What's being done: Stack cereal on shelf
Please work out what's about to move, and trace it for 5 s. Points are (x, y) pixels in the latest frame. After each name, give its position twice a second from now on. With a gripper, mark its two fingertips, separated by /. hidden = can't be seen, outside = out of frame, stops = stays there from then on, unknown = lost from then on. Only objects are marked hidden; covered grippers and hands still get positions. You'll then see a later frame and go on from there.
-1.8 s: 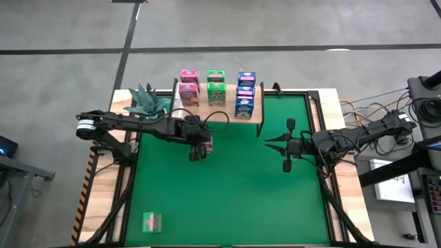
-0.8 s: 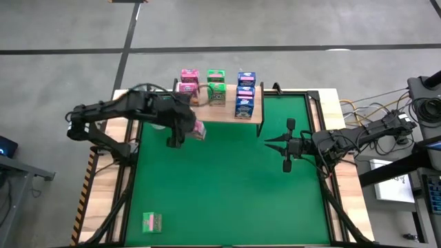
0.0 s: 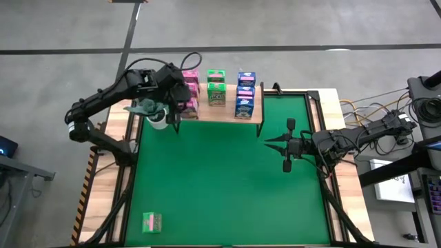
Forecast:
robot's left gripper: (187, 98)/(187, 106) (190, 97)/(190, 105) (189, 99)/(190, 108) (188, 98)/(188, 106) (188, 98)/(188, 106) (188, 96)/(189, 107) (187, 96)/(187, 108) (184, 94)/(185, 106) (180, 121)/(185, 131) (161, 178)/(171, 183) (145, 214)/(157, 215)

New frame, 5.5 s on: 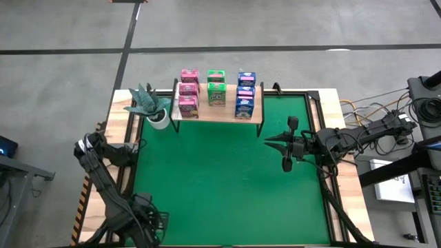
green cereal box: hidden hidden hidden hidden hidden hidden (211, 153) (214, 128) (217, 111) (218, 108) (218, 107)
robot's left gripper: (140, 220)/(153, 221) (140, 218)/(152, 220) (141, 219)/(154, 220) (144, 219)/(153, 220) (151, 214)/(160, 217) (189, 181)/(192, 190) (206, 141)/(206, 150) (214, 110)/(213, 119) (217, 101)/(216, 109) (216, 96)/(215, 105) (217, 97)/(216, 107)

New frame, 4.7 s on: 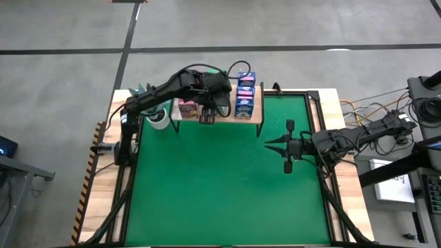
robot's left gripper: (217, 98)/(216, 108) (217, 97)/(216, 107) (218, 97)/(217, 108) (217, 95)/(216, 110) (215, 101)/(214, 117) (207, 129)/(206, 146) (191, 137)/(190, 153) (176, 135)/(177, 150) (173, 139)/(174, 150) (172, 132)/(174, 139) (173, 132)/(174, 140)
robot's right gripper: (264, 146)/(264, 144) (264, 146)/(264, 144) (264, 146)/(264, 144) (264, 146)/(264, 144) (264, 146)/(264, 144) (274, 146)/(274, 144) (280, 144)/(280, 142) stops

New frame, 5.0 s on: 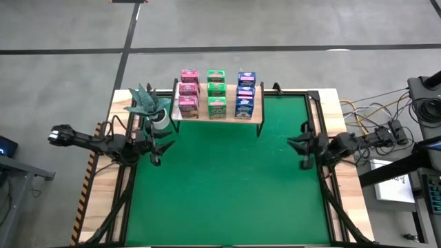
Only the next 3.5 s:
robot's right gripper: (282, 144)/(283, 142) (303, 125)/(302, 125) (292, 125)/(292, 124) (284, 128)/(285, 127) stops

